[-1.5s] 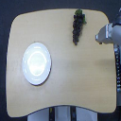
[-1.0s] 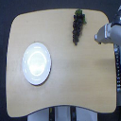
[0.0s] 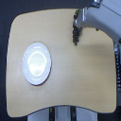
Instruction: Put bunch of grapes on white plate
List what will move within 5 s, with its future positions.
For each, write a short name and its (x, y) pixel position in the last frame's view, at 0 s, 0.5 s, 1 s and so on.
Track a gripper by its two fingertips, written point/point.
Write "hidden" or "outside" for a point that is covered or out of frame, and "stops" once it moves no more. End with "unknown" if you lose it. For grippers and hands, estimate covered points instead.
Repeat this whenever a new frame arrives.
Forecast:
robot gripper: (80, 28)/(97, 30) (75, 23)/(91, 25) (69, 18)/(86, 20) (68, 16)/(84, 18) (70, 19)/(85, 20) (71, 22)/(86, 24) (72, 26)/(86, 28) (72, 27)/(84, 28) (72, 27)/(82, 28) (73, 26)/(81, 28) (74, 26)/(80, 27)

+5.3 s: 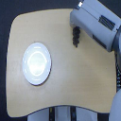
bunch of dark grapes: (77, 27) (76, 25) (76, 24) (68, 30) (51, 41) (39, 51) (34, 58) (33, 60) (34, 59) (35, 59) (36, 60)
robot gripper: (74, 26)/(80, 27) (74, 25)/(79, 25) (73, 23)/(78, 24) (65, 29)/(70, 30) (48, 40)/(54, 40) (36, 51)/(41, 51) (31, 57)/(36, 57) (31, 59)/(36, 59) (31, 60)/(37, 60) (29, 59)/(39, 60) (27, 59)/(41, 60)

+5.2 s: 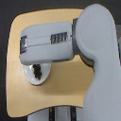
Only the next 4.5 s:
robot gripper: (26, 59)/(41, 59) (25, 57)/(41, 58) (26, 48)/(43, 50) (29, 41)/(47, 42) (40, 35)/(57, 37) (60, 32)/(77, 34) (73, 34)/(90, 36) (86, 36)/(103, 38) (93, 33)/(110, 34) (90, 34)/(107, 35)

